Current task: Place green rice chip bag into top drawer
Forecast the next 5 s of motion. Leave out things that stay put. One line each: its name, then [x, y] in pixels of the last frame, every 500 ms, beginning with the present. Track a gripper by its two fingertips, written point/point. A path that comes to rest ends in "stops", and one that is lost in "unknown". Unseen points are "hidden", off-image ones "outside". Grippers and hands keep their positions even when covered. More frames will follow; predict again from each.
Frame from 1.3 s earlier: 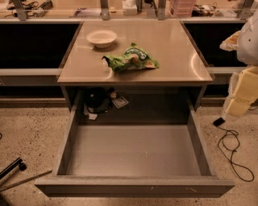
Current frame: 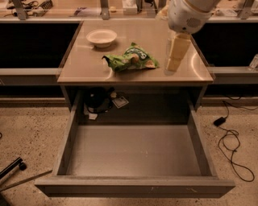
green rice chip bag: [131, 60] [131, 60] [131, 60] [131, 60] [131, 60] [131, 59] [129, 58] [132, 68] [137, 81] [136, 94] [135, 107]
robot gripper: [169, 73]/[156, 17] [156, 72]/[144, 18] [142, 72]/[131, 18] [133, 77]/[124, 28] [129, 77]/[123, 32] [128, 72]/[124, 39] [126, 64]/[126, 51] [130, 71]/[129, 57] [135, 84]/[132, 69] [133, 96]/[131, 80] [131, 107]/[130, 92]

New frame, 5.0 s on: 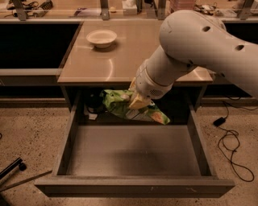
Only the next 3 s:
green rice chip bag: [135, 107] [134, 120] [127, 137] [125, 139] [123, 140] [123, 139] [123, 138]
robot gripper: [131, 107]/[130, 92] [131, 121]/[130, 106] [125, 138]/[124, 125] [124, 141]/[122, 127] [122, 144]/[120, 130] [124, 151]/[121, 124] [125, 159]/[121, 118]

